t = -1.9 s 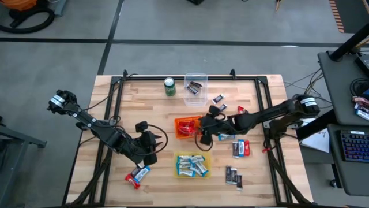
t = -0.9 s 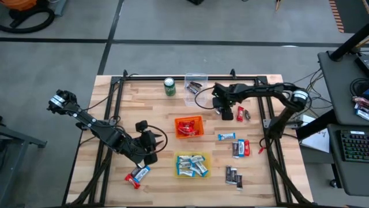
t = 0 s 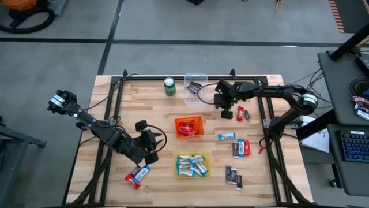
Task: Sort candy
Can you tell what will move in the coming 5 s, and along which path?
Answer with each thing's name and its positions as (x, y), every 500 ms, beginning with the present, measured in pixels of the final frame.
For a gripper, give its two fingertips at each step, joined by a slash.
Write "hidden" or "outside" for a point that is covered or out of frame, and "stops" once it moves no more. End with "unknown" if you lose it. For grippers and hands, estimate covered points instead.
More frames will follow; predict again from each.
dark brown candy bar: (220, 106) (209, 104) (199, 102) (189, 99) stops
blue and white candy bar: hidden hidden hidden hidden hidden hidden hidden (177, 149) (184, 155) (190, 162) (186, 164)
robot's left gripper: (162, 135)/(163, 139) (163, 136)/(164, 140) (163, 137)/(165, 141) (135, 146)/(138, 149) (130, 145)/(133, 148) (130, 145)/(134, 148) (138, 142)/(138, 142) (173, 145)/(173, 145) (186, 156)/(186, 156) (186, 155)/(186, 159) (181, 156)/(181, 160)
robot's right gripper: (220, 106)/(220, 106) (201, 86)/(201, 86) (199, 91)/(201, 87) (200, 101)/(202, 97) (198, 107)/(199, 102) (198, 107)/(199, 102) (198, 109)/(199, 105) (202, 128)/(202, 124) (208, 141)/(208, 138) (215, 141)/(215, 137) (221, 115)/(223, 111)

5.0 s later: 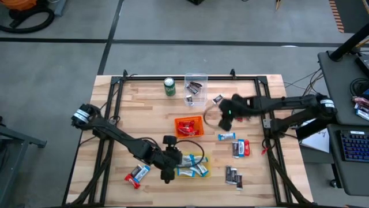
dark brown candy bar: (218, 99) (218, 98) (217, 98) (219, 96) (217, 92) (205, 87) (202, 94) (198, 102) stops
robot's left gripper: (181, 156)/(181, 160) (175, 146)/(176, 150) (172, 142)/(172, 146) (171, 142)/(172, 146) (165, 145)/(165, 149) (159, 146)/(160, 150) (156, 153)/(157, 157) (149, 165)/(151, 168) (142, 168)/(146, 175) (144, 168)/(146, 173) (145, 168)/(146, 171)
robot's right gripper: (221, 115)/(223, 111) (225, 94)/(227, 91) (218, 99)/(218, 94) (218, 101)/(218, 98) (219, 92)/(219, 92) (203, 88)/(203, 88) (200, 93)/(201, 89) (200, 102)/(201, 98) (199, 111)/(199, 106) (199, 111)/(199, 106) (202, 109)/(203, 105)

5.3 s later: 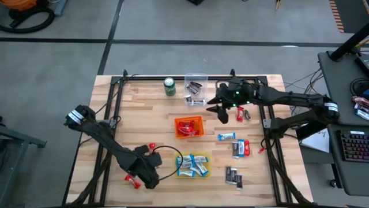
blue and white candy bar: (227, 136) (227, 136) (227, 136) (227, 136) (227, 136) (224, 136) (221, 133) (205, 143) (191, 162) (187, 170) (186, 170)
robot's left gripper: (153, 165)/(154, 168) (190, 159)/(190, 163) (190, 156)/(190, 162) (184, 159)/(183, 166) (177, 158)/(176, 165) (178, 160)/(177, 168) (179, 160)/(178, 168) (179, 160)/(178, 168) (178, 150)/(179, 158) (170, 147)/(173, 154) (150, 146)/(154, 149)
robot's right gripper: (207, 109)/(207, 104) (214, 127)/(213, 122) (222, 134)/(224, 130) (226, 137)/(227, 132) (229, 138)/(229, 133) (226, 139)/(226, 136) (222, 136)/(222, 135) (205, 144)/(205, 144) (194, 160)/(194, 159) (194, 163)/(193, 155) (195, 162)/(194, 154)

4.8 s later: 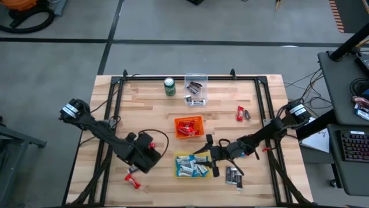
red candy bar: (152, 151) (152, 151) (162, 144) (172, 138) (182, 132) (186, 125) (185, 125) (183, 126) stops
robot's left gripper: (148, 143)/(152, 146) (148, 150)/(152, 153) (151, 153)/(152, 153) (156, 153)/(156, 153) (180, 132)/(180, 132) (184, 122)/(184, 122) (181, 126)/(181, 126) (178, 130)/(178, 130) (180, 131)/(180, 131) (177, 137)/(177, 137) (170, 145)/(170, 145)
robot's right gripper: (195, 162)/(194, 154) (195, 162)/(194, 153) (195, 160)/(194, 152) (195, 161)/(194, 153) (196, 160)/(195, 151) (215, 149)/(216, 143) (220, 148)/(221, 142) (220, 149)/(221, 143) (230, 137)/(234, 133) (241, 119)/(247, 115) (245, 116)/(251, 112)

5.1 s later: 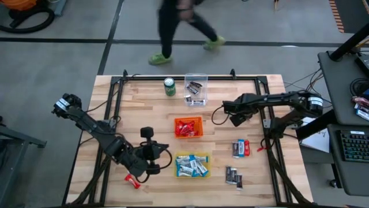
robot's left gripper: (169, 145)/(169, 145) (168, 145)/(168, 145) (168, 145)/(168, 145) (168, 145)/(168, 145) (168, 145)/(168, 145) (167, 144)/(167, 144) (165, 150)/(165, 150) (149, 161)/(150, 164) (142, 167)/(143, 175) (133, 165)/(136, 173) (134, 165)/(135, 169)
robot's right gripper: (245, 116)/(251, 113) (248, 117)/(251, 115) (249, 113)/(249, 113) (222, 95)/(222, 95) (200, 88)/(200, 88) (197, 86)/(198, 84) (198, 94)/(200, 90) (198, 106)/(199, 101) (196, 124)/(196, 119) (196, 133)/(195, 128) (196, 135)/(196, 130)

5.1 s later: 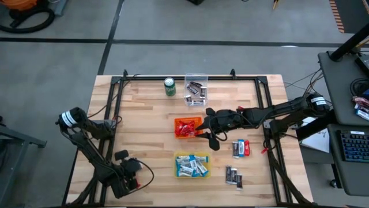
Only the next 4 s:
dark brown candy bar: (136, 167) (147, 160) (166, 145) (174, 141) (176, 136) (179, 129) (181, 122) (192, 100) (195, 92)
robot's left gripper: (134, 166)/(135, 168) (146, 159)/(146, 160) (167, 143)/(167, 143) (175, 142)/(175, 142) (176, 140)/(176, 140) (176, 140)/(176, 141) (171, 137)/(173, 141) (169, 137)/(171, 142) (163, 160)/(164, 166)
robot's right gripper: (196, 136)/(196, 130) (195, 143)/(195, 138) (183, 148)/(182, 143) (178, 144)/(178, 139) (178, 139)/(178, 135) (178, 139)/(178, 139) (184, 121)/(184, 121) (199, 90)/(200, 89) (197, 94)/(200, 91)

